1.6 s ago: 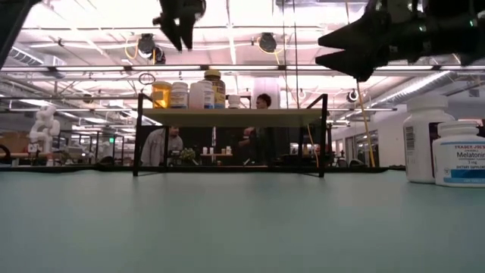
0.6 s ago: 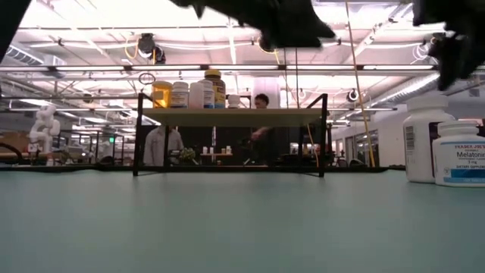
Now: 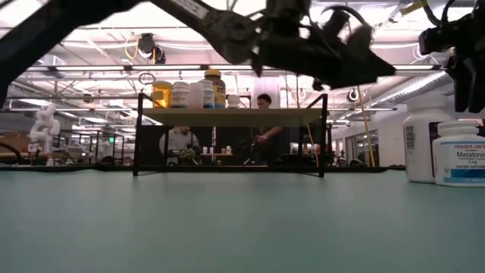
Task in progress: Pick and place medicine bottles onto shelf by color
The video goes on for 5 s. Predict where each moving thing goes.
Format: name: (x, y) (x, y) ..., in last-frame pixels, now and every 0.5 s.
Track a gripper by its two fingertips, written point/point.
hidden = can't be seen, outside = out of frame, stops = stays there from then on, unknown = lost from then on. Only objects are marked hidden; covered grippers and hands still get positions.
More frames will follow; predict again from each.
tall white bottle with magenta label: (430, 140) (430, 140) (431, 140) (425, 132) (395, 95) (365, 59) (326, 53) (281, 68) (236, 83) (237, 86) (236, 88)
robot's left gripper: (377, 80)/(394, 73) (412, 98)/(441, 88) (412, 106)/(443, 95) (418, 110)/(449, 100) (423, 109)/(442, 102) (383, 56)/(396, 45) (320, 10)/outside (285, 39)/(292, 31) (242, 63)/(250, 58) (239, 75)/(247, 70) (239, 76)/(248, 71)
robot's right gripper: (475, 108)/(461, 105) (470, 107)/(457, 103) (469, 107)/(457, 103) (467, 106)/(456, 103) (463, 106)/(453, 102) (454, 111)/(446, 106) (450, 109)/(443, 105) (448, 109)/(442, 105) (442, 110)/(436, 108) (430, 103)/(425, 105) (423, 99)/(419, 103)

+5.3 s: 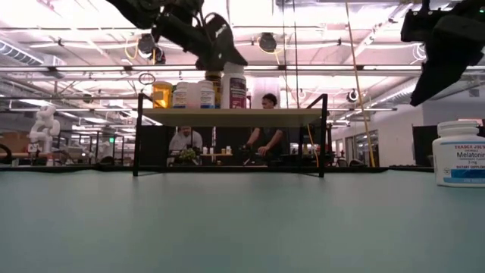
white melatonin bottle with blue label: (462, 154) (462, 154) (462, 154) (462, 154) (461, 153) (454, 146) (425, 121) (378, 74) (346, 76) (271, 73) (244, 79)
robot's left gripper: (236, 73)/(248, 67) (247, 11)/outside (344, 50)/(364, 35) (432, 95)/(467, 81) (450, 128)/outside (457, 131)/outside (427, 103)/(443, 96) (381, 57)/(391, 48) (368, 68)/(378, 61) (268, 59)/(275, 53) (241, 70)/(246, 67)
robot's right gripper: (414, 96)/(413, 100) (407, 92)/(406, 96) (407, 90)/(409, 93) (382, 68)/(392, 70) (373, 60)/(381, 66) (373, 61)/(381, 66) (375, 59)/(381, 65) (380, 54)/(384, 60) (384, 49)/(387, 57) (381, 39)/(384, 49) (380, 33)/(381, 43)

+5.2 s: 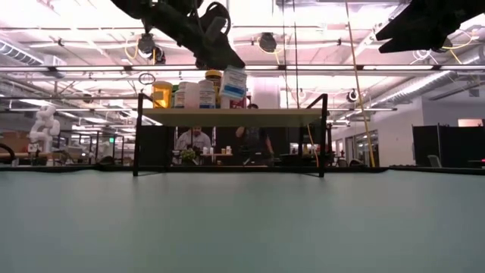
white melatonin bottle with blue label: (233, 81) (236, 90) stops
robot's left gripper: (240, 72)/(245, 68) (243, 84)/(248, 81) (241, 88)/(245, 86) (239, 88)/(244, 87) (234, 70)/(238, 68) (236, 72)/(242, 71) (237, 95)/(244, 96) (248, 85)/(256, 84) (273, 52)/(282, 43) (310, 61)/(324, 51) (394, 65)/(416, 48)
robot's right gripper: (380, 34)/(382, 44) (380, 34)/(382, 44) (380, 37)/(382, 47) (380, 37)/(382, 47) (381, 37)/(382, 48) (381, 37)/(382, 48) (381, 36)/(382, 47) (381, 38)/(382, 48) (379, 43)/(378, 51) (371, 38)/(369, 42) (367, 26)/(368, 34)

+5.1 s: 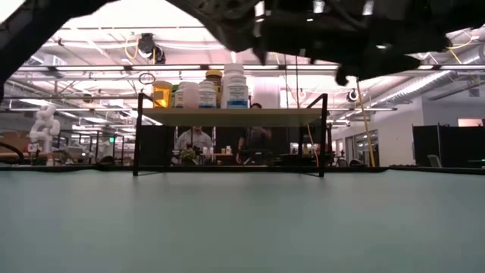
robot's left gripper: (417, 63)/(443, 45) (460, 61)/outside (468, 62)/outside outside outside outside outside outside outside outside outside
robot's right gripper: (366, 27)/(368, 35) (367, 31)/(368, 37) (366, 30)/(368, 36) (365, 21)/(367, 29) (365, 6)/(367, 16) outside/(372, 3) outside/(380, 5) outside outside outside outside

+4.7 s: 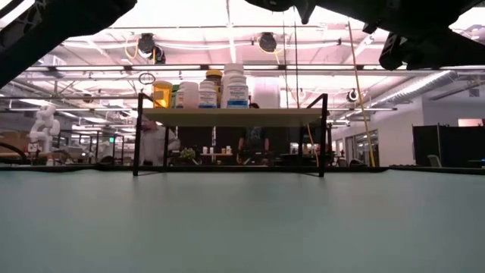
clear bottle with green label: hidden hidden hidden hidden hidden (408, 29) (294, 54) (277, 78) (272, 88) stops
robot's left gripper: outside outside outside outside (389, 31)/(444, 12) (295, 24)/(316, 15) (241, 37)/(254, 27) (220, 83)/(231, 76) (220, 86)/(232, 80) (211, 78)/(223, 73) (187, 104)/(198, 103)
robot's right gripper: outside outside outside outside outside outside/(405, 7) (296, 24)/(297, 31) (277, 67)/(278, 71) (270, 66)/(271, 71) (276, 46)/(278, 55) (298, 18)/(297, 33)

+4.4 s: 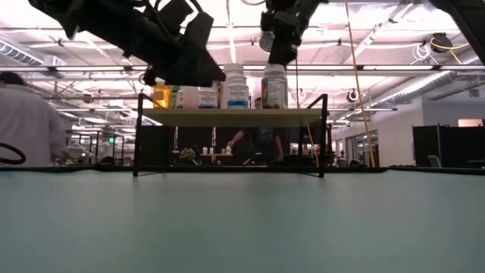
robot's left gripper: (216, 84)/(228, 78) (194, 96)/(204, 94) (188, 113)/(195, 110) (194, 103)/(194, 103) (147, 75)/(147, 75) (130, 56)/(130, 56) (125, 69)/(125, 68) (113, 66)/(113, 66) (120, 73)/(120, 73) (118, 73)/(118, 73) (124, 64)/(124, 64)
robot's right gripper: (271, 59)/(273, 66) (296, 11)/(296, 27) (306, 64)/(303, 76) (313, 69)/(313, 70) (337, 45)/(337, 45) (365, 26)/(365, 26) (365, 27)/(365, 27) (377, 22)/(377, 22) (375, 30)/(375, 30) (384, 42)/(384, 42) (393, 44)/(393, 44)

